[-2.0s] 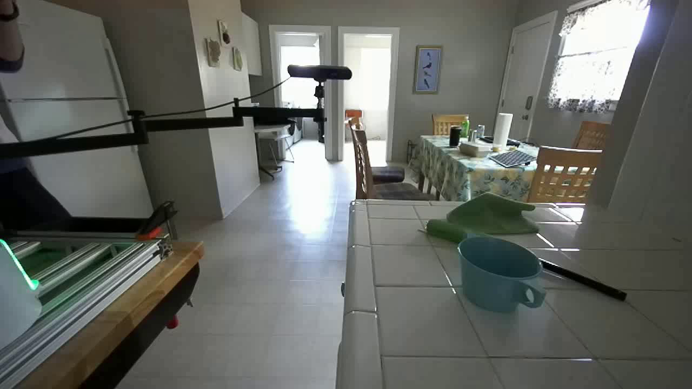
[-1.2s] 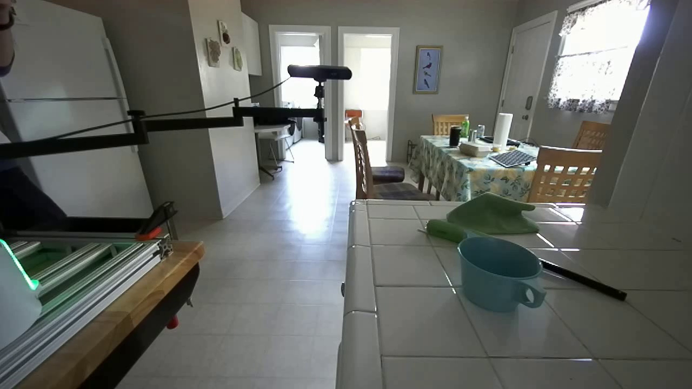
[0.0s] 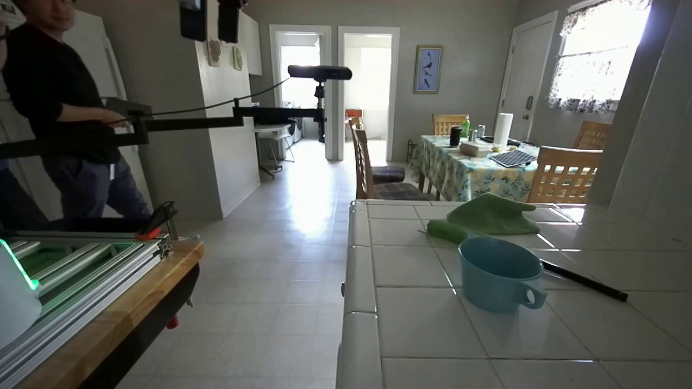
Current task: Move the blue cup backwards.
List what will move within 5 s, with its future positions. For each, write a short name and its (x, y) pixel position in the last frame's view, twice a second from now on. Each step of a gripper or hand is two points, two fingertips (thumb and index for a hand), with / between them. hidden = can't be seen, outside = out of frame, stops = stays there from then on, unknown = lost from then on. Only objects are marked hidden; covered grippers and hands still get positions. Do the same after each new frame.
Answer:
human hand: (117, 113)/(125, 119) (166, 110)/(176, 118) (159, 110)/(168, 118) (149, 103)/(156, 110) (141, 102)/(149, 108) (134, 101)/(141, 108) (126, 112)/(131, 129) outside outside outside outside
gripper: (195, 37)/(227, 40) (198, 36)/(230, 39) (251, 68)/(268, 68) (310, 106)/(312, 99) (323, 128)/(320, 116) (323, 127)/(321, 116) (331, 127)/(326, 116) (349, 139)/(337, 128) (351, 139)/(339, 128) (362, 164)/(356, 148) (384, 172)/(377, 153)

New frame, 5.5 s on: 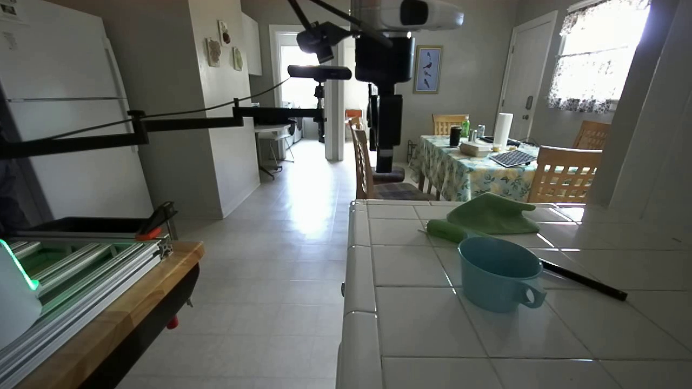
gripper: (385, 171)/(376, 152) (397, 171)/(387, 148) (438, 181)/(416, 155) (455, 214)/(423, 188) (462, 223)/(429, 197) (481, 222)/(442, 196) (490, 230)/(444, 206) (483, 248)/(432, 221) (486, 262)/(432, 233) (475, 262)/(442, 245) (464, 255)/(458, 252)

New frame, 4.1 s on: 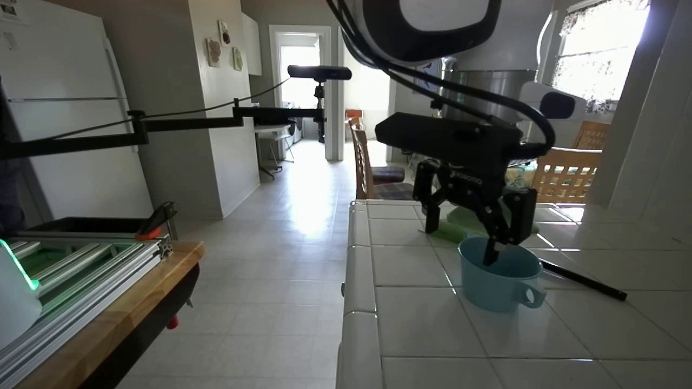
blue cup: (501, 274) (505, 274) (509, 274) (545, 270) (590, 265) (640, 260) (665, 273) (682, 274) (688, 271) (687, 273) (681, 274)
gripper: (488, 262)/(433, 234) (469, 261)/(444, 249) (468, 253)/(463, 251) (512, 244)/(508, 243) (553, 239)/(549, 238) (604, 234)/(599, 234) (632, 254)/(626, 254) (652, 249)/(647, 248) (656, 247)/(651, 246) (653, 251)/(648, 250) (646, 250)/(641, 250)

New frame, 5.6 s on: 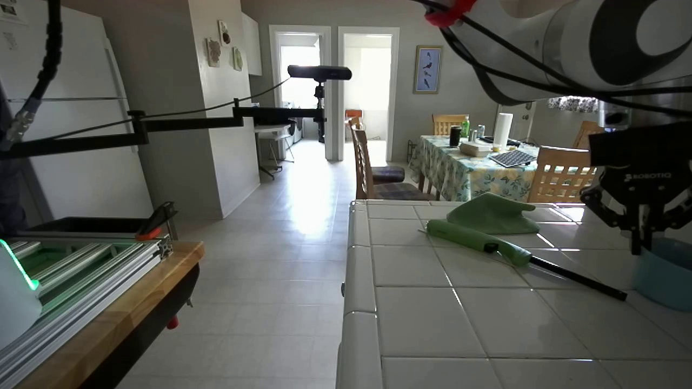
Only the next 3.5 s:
gripper: (643, 254)/(638, 253) (667, 243)/(614, 242) (679, 217)/(592, 218) (618, 213)/(541, 211) (550, 187)/(478, 186) (488, 159)/(419, 156) (413, 106)/(350, 99) (324, 4)/(265, 28)

